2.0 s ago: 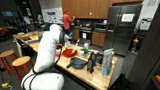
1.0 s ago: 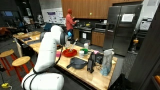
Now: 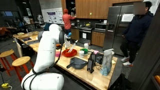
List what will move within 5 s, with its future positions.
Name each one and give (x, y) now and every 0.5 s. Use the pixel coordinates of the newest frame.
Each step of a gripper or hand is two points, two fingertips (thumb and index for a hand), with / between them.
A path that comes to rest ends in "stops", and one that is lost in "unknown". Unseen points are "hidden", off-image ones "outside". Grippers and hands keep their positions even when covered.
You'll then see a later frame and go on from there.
hand of person in red on the right: (76, 16)/(76, 16) (76, 16)/(77, 16) (78, 16)/(79, 16) outside (79, 17)/(80, 17) (89, 16)/(90, 16) (90, 16)/(91, 16) (90, 17)/(91, 16) (89, 17)/(90, 17) (87, 18)/(88, 18) (83, 20)/(84, 19)
hand of person in red on the left: outside outside outside outside (74, 17)/(74, 16) outside (86, 17)/(87, 17) outside outside outside outside

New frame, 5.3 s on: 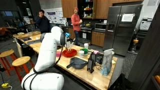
white tongs: (71, 46) (73, 47) (74, 46) (74, 46) (73, 46) (74, 46) (74, 45) (72, 46) (73, 47) (74, 47) (73, 45)
hand of person in red on the right: (81, 21)/(81, 20) (81, 20)/(80, 18) (82, 20)/(82, 20) outside outside (85, 10)/(85, 9) (84, 14)/(84, 13) (84, 16)/(85, 16) (81, 21)/(82, 21) (79, 22)/(80, 23) (79, 22)/(80, 23)
hand of person in red on the left: (80, 21)/(81, 20) (80, 19)/(80, 18) (80, 18)/(81, 17) outside outside outside outside outside outside (89, 14)/(90, 14) (91, 15)/(92, 15)
gripper: (74, 41)/(75, 41) (77, 43)/(77, 43) (78, 42)/(78, 42) (76, 41)/(76, 41) (77, 43)/(77, 43) (78, 41)/(78, 41) (77, 40)/(77, 40) (75, 43)/(75, 43) (77, 45)/(77, 45) (78, 42)/(78, 42) (76, 39)/(76, 39)

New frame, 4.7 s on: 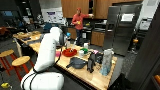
small orange bowl: (71, 51) (70, 51) (71, 51) (72, 51) (71, 51) (70, 51) (69, 51) (67, 52) stops
hand of person in red on the right: (78, 22)/(79, 23) (79, 22)/(80, 23) (80, 22)/(81, 23) (81, 23)/(82, 24) (82, 22)/(83, 23) stops
hand of person in red on the left: (92, 15)/(94, 15) (90, 15)/(91, 15) (89, 15)/(90, 15) (89, 15)/(90, 15) (86, 19)/(86, 19) outside (84, 23)/(84, 23) stops

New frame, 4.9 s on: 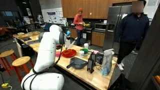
white tongs: (72, 44) (73, 44) (74, 45) (74, 46) (73, 47) (72, 47) (73, 46) (74, 44) (75, 41) (74, 39) (75, 37)
gripper: (76, 40)/(76, 40) (77, 40)/(78, 40) (78, 41)/(78, 41) (78, 41)/(78, 41) (77, 44)/(77, 44) (77, 44)/(77, 44) (77, 43)/(78, 43) (78, 41)/(78, 41) (78, 38)/(78, 38) (77, 35)/(77, 35) (77, 32)/(77, 32)

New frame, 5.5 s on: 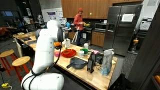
white tongs: (76, 36) (78, 35) (80, 35) (81, 35) (81, 34) (79, 34) (75, 35) (77, 36) (80, 36) (82, 35) (84, 36)
hand of person in red on the right: (82, 23)/(83, 24) (80, 17)/(81, 18) (79, 15)/(80, 16) (81, 19)/(81, 20) (82, 23)/(83, 23) (82, 23)/(83, 24) (78, 22)/(79, 23) (78, 21)/(79, 22) (78, 21)/(79, 21) (77, 22)/(77, 22) (75, 23)/(76, 23)
gripper: (79, 30)/(79, 30) (81, 29)/(81, 30) (84, 30)/(84, 30) (85, 29)/(86, 29) (86, 29)/(86, 29) (82, 28)/(82, 28) (77, 30)/(77, 30) (80, 32)/(80, 32) (82, 30)/(83, 31) (84, 29)/(84, 29) (86, 28)/(86, 29)

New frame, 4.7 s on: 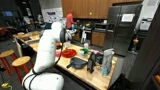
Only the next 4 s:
white tongs: (83, 35) (84, 36) (86, 37) (86, 38) (86, 38) (87, 38) (87, 38) (87, 39) (87, 39)
hand of person in red on the right: (76, 23)/(76, 23) (75, 23)/(76, 24) (74, 24)/(75, 24) (73, 25)/(73, 26) (71, 27)/(72, 28) (71, 27)/(72, 28) (71, 27)/(72, 28) stops
gripper: (85, 29)/(85, 29) (87, 28)/(87, 28) (88, 29)/(88, 30) (88, 32)/(88, 32) (88, 32)/(88, 32) (88, 31)/(88, 31) (89, 32)/(89, 32) (89, 33)/(89, 33) (89, 34)/(89, 35)

